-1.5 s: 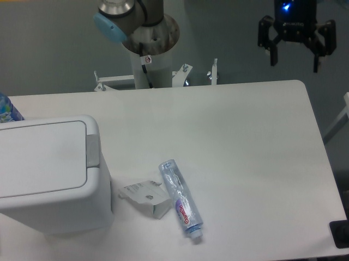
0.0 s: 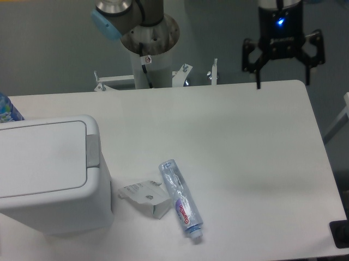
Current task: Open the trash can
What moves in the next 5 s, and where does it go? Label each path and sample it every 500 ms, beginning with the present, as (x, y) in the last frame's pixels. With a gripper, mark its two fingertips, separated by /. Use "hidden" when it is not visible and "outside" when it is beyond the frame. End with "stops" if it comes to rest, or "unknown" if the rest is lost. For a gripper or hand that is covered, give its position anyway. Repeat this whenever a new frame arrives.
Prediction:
white trash can lid: (41, 159) (41, 159) (41, 159) (41, 159) (41, 159) (41, 159) (41, 159) (41, 157) (16, 159) (2, 160) (2, 160)
black two-finger gripper: (258, 89)/(308, 85) (200, 115)/(246, 109) (135, 140)/(180, 136) (111, 149)/(154, 146) (98, 153)/(140, 151) (94, 157)/(136, 155) (93, 159)/(135, 157) (92, 160)/(134, 158) (93, 160)/(136, 158) (124, 153)/(169, 149) (180, 141)/(228, 133)

